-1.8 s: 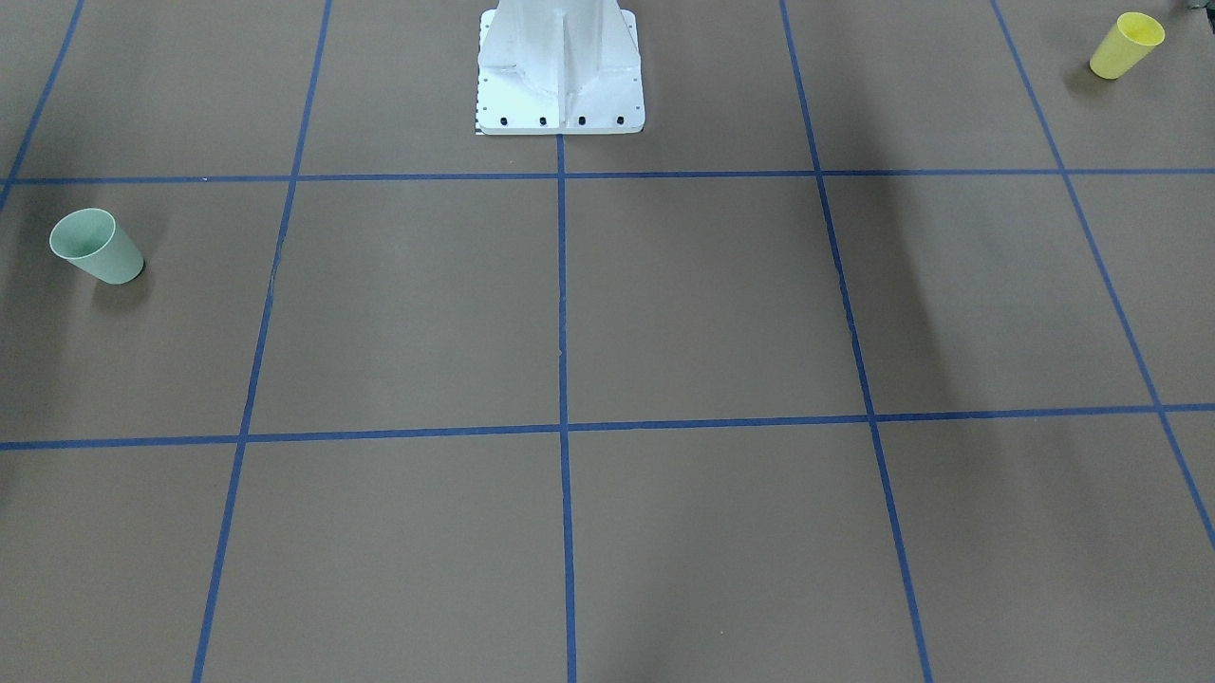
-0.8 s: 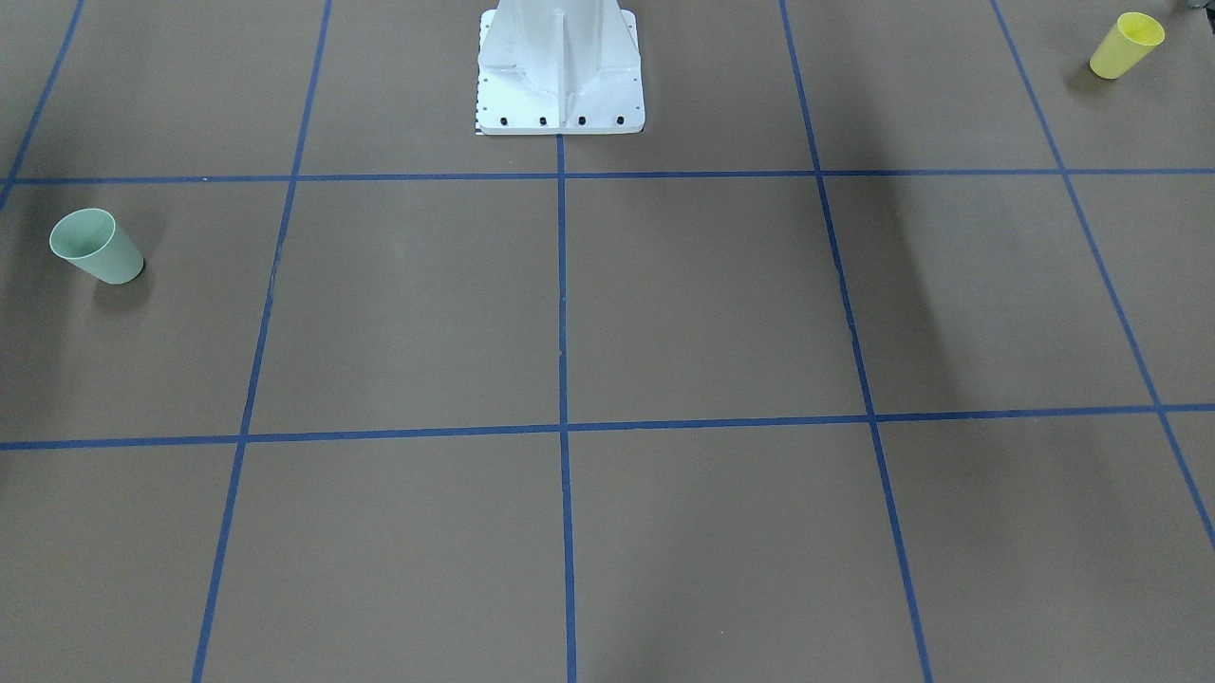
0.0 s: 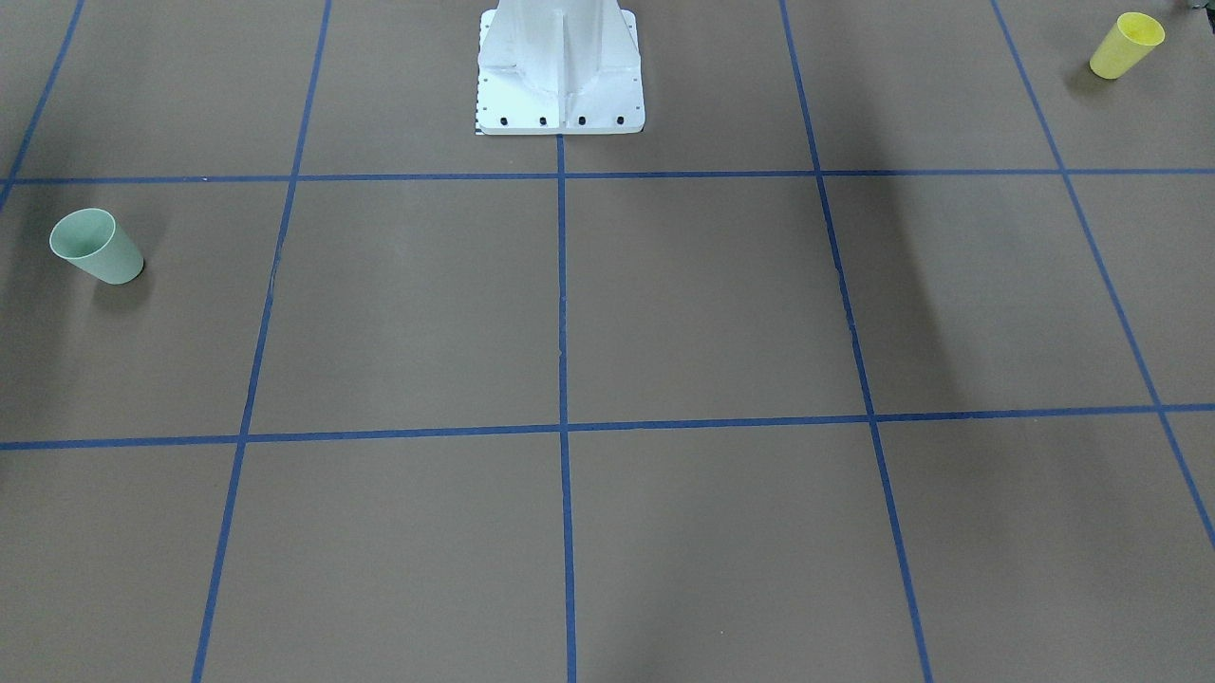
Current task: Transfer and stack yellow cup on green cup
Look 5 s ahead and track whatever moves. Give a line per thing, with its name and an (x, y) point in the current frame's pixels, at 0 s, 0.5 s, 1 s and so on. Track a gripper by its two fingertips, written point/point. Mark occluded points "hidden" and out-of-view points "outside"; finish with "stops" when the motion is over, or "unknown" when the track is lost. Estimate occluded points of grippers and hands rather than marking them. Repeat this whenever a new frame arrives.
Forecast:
robot's left gripper: outside outside outside outside (1205, 233)/(1158, 241) (1115, 236)/(1081, 261) (1131, 207)/(1103, 242) (1141, 192)/(1121, 235) (1138, 151)/(1124, 202) (1122, 123)/(1128, 175) (1118, 89)/(1142, 135)

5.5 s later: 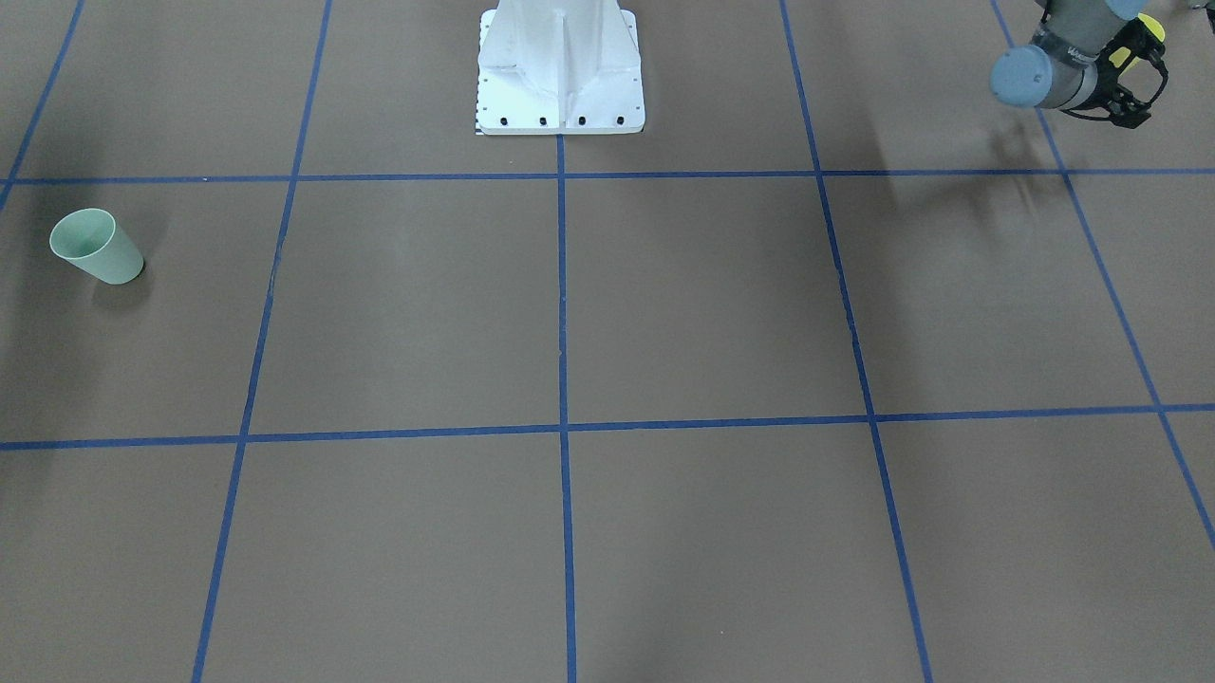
robot's left gripper: (1115, 72)/(1149, 111) (1087, 58)/(1120, 95) (1098, 55)/(1131, 91) (1094, 48)/(1129, 82) (1094, 39)/(1130, 73) (1095, 39)/(1129, 72) (1103, 39)/(1137, 72) (1136, 34)/(1161, 59) outside outside outside

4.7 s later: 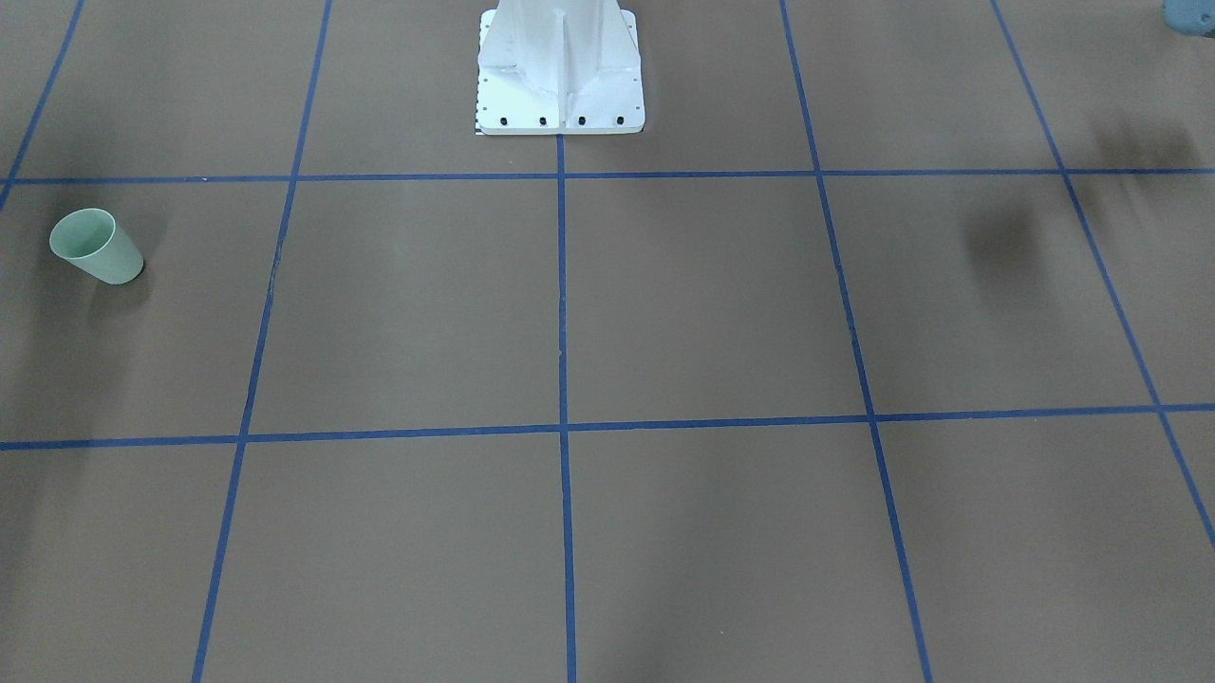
yellow cup: hidden hidden hidden hidden hidden (1210, 37) (1211, 41) (1210, 53) (1206, 75) (1203, 91) (1195, 127)
robot's left gripper: outside outside outside outside outside (1213, 27)/outside (1212, 29)/outside (1212, 47)/outside (1203, 71)/outside (1196, 87)/outside (1192, 112)/(1213, 138)

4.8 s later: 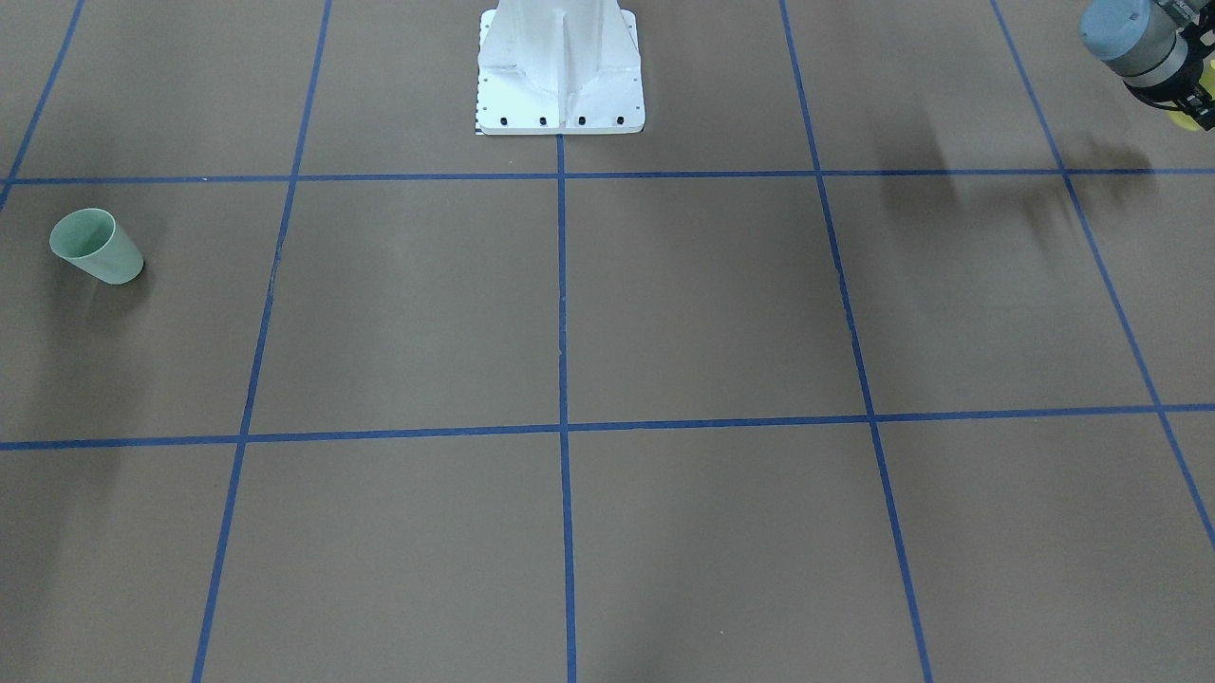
yellow cup: (1202, 101) (1186, 165) (1170, 230) (1155, 295) (1035, 333) (910, 358) (779, 354) (647, 351) (547, 342) (511, 322) (489, 309)
robot's left gripper: (1196, 96)/outside (1188, 166)/(1209, 194) (1191, 220)/(1204, 252) (1150, 286)/(1141, 322) (1068, 350)/(1039, 383) (870, 354)/(827, 374) (759, 342)/(710, 353) (634, 361)/(582, 362) (570, 373)/(518, 360) (525, 354)/(479, 328) (501, 339)/(461, 307)
robot's right gripper: (6, 305)/outside (8, 306)/outside (11, 311)/outside (16, 314)/outside (47, 316)/outside (109, 328)/(38, 348) (233, 349)/(163, 364) (336, 357)/(266, 370) (396, 354)/(325, 371) (432, 351)/(360, 369) (450, 337)/(379, 356)

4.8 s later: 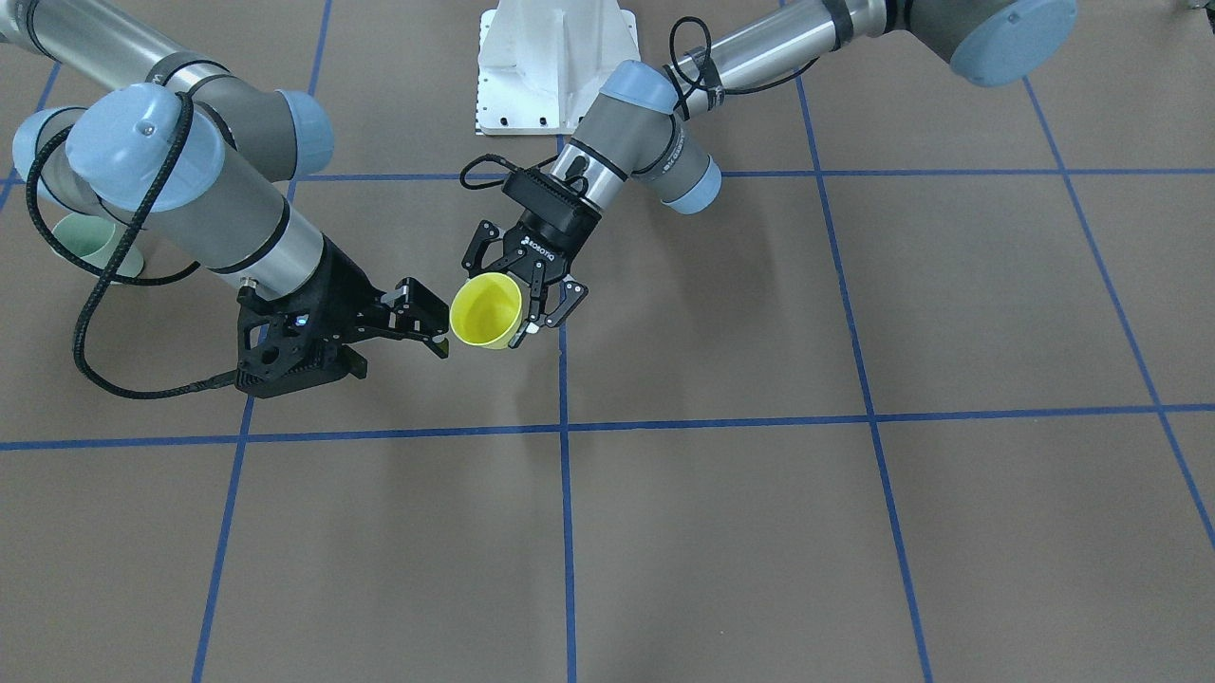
yellow cup: (490, 309) (488, 308) (487, 306) (486, 305) (486, 304) (486, 302) (487, 299) (473, 298) (369, 312) (232, 284) (94, 256)
robot's left gripper: (502, 339)/(462, 308) (501, 340)/(463, 308) (502, 339)/(462, 307) (502, 338)/(462, 305) (503, 336)/(463, 304) (504, 336)/(465, 304) (504, 335)/(463, 301) (515, 332)/(462, 288) (551, 333)/(498, 289) (619, 396)/(560, 358) (702, 469)/(637, 444)
robot's right gripper: (443, 346)/(371, 364) (460, 317)/(391, 337) (473, 301)/(409, 321) (471, 302)/(422, 318) (473, 302)/(424, 318) (470, 304)/(436, 316) (459, 307)/(456, 308) (453, 308)/(451, 309) (344, 319)/(341, 320) (165, 297)/(163, 297) (36, 249)/(33, 249)

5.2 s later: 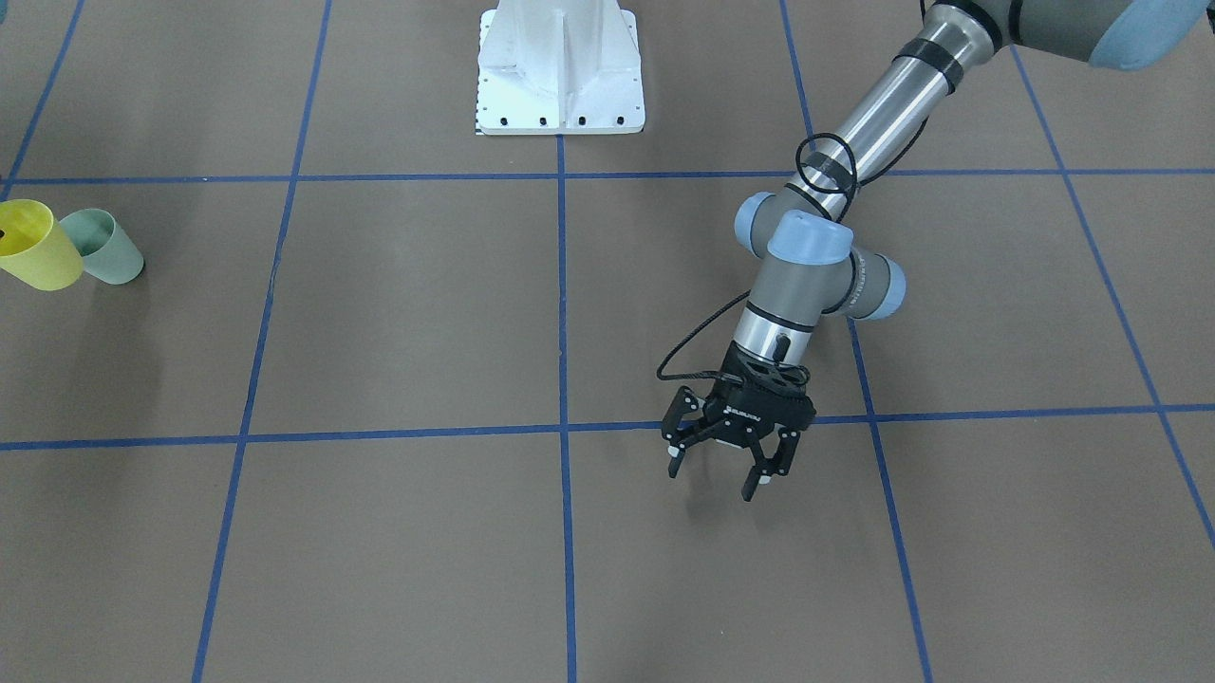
yellow cup: (36, 245) (36, 223) (41, 212) (50, 209) (58, 208) (61, 215) (65, 222) (69, 230) (76, 236) (87, 239) (87, 239)
robot's left gripper: (742, 498)/(674, 476) (858, 539)/(784, 523) (993, 495)/(919, 478) (1061, 440)/(994, 421) (1067, 435)/(1000, 415) (1141, 430)/(1067, 401) outside/(1151, 355) outside outside outside/(1213, 250) outside
robot's right gripper: (6, 232)/(3, 232) (13, 211)/(10, 211) (18, 215)/(15, 215) (37, 214)/(34, 214) (40, 206)/(38, 206) (42, 212)/(39, 212) (50, 221)/(47, 221) (51, 232)/(48, 232) (70, 228)/(27, 231) (58, 235)/outside outside

